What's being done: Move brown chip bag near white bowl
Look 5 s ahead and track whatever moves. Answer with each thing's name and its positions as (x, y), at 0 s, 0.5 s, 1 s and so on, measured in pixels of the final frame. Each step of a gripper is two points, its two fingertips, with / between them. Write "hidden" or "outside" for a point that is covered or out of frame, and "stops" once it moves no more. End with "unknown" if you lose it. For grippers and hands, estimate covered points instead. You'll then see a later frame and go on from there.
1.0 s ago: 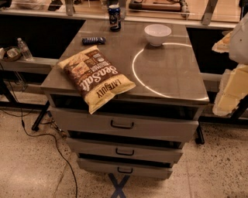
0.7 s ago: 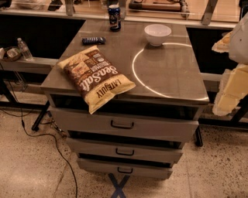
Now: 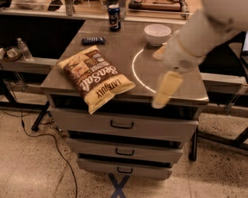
brown chip bag: (94, 77) (94, 78) (94, 78) (91, 77) (100, 68) (111, 58) (119, 52) (136, 45) (167, 36) (186, 34) (190, 36)
robot gripper with yellow fingers: (157, 106)/(154, 56) (130, 105)/(129, 63) (103, 104)/(104, 69) (100, 90)/(102, 75) (110, 70)/(110, 61) (119, 50)/(119, 45) (125, 42)/(125, 37) (141, 32)/(141, 28) (172, 19)/(172, 14) (194, 17)/(195, 13) (200, 22)/(201, 17)

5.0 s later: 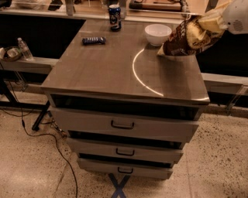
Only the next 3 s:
brown chip bag: (190, 36) (184, 40) (180, 43) (178, 45) (178, 47) (179, 49) (179, 50)
white bowl: (158, 34) (156, 33) (154, 32) (153, 31) stops
robot gripper with yellow fingers: (200, 22)/(201, 17) (196, 30)/(197, 26) (192, 37)/(194, 32) (188, 43)/(191, 38) (197, 42)/(201, 37) (213, 38)/(218, 32) (228, 34)/(234, 28)

